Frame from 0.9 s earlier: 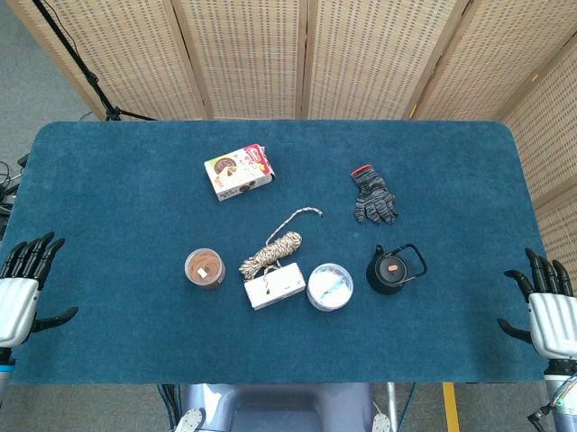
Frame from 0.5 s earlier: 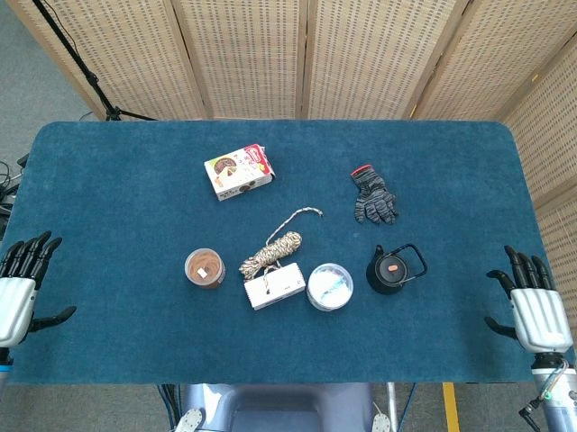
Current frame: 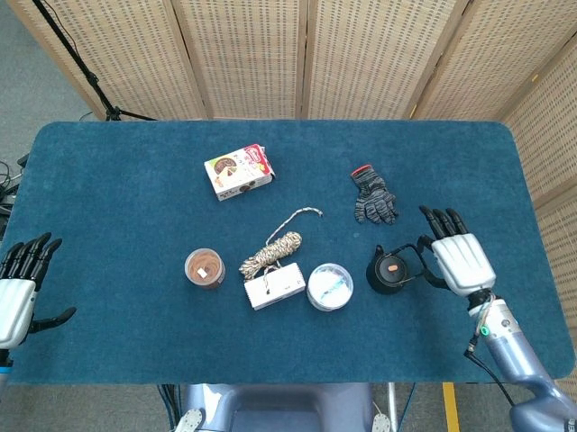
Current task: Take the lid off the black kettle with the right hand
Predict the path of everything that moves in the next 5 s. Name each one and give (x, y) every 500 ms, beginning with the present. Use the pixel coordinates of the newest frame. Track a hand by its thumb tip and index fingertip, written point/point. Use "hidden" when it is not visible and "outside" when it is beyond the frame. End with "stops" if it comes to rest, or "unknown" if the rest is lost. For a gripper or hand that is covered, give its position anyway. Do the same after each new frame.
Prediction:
black kettle lid with brown knob: (391, 269) (391, 269) (391, 269) (391, 269) (391, 269) (391, 269) (391, 268) (389, 269) (390, 286) (410, 312) (418, 323)
left robot hand: (76, 309)/(61, 239) (74, 309)/(60, 240) (72, 310)/(57, 240) (73, 310)/(58, 241) (73, 311)/(59, 241) (73, 311)/(59, 241) (73, 311)/(59, 241) (73, 311)/(59, 242) (74, 313)/(61, 243) (78, 315)/(68, 246) (80, 317)/(71, 247)
right robot hand: (423, 272)/(419, 247) (394, 267)/(382, 249) (391, 266)/(381, 248) (394, 267)/(385, 252) (396, 268)/(389, 257) (396, 268)/(389, 258) (396, 267)/(389, 257) (394, 269)/(386, 259) (395, 286)/(385, 274) (412, 314)/(402, 302) (421, 324)/(411, 312)

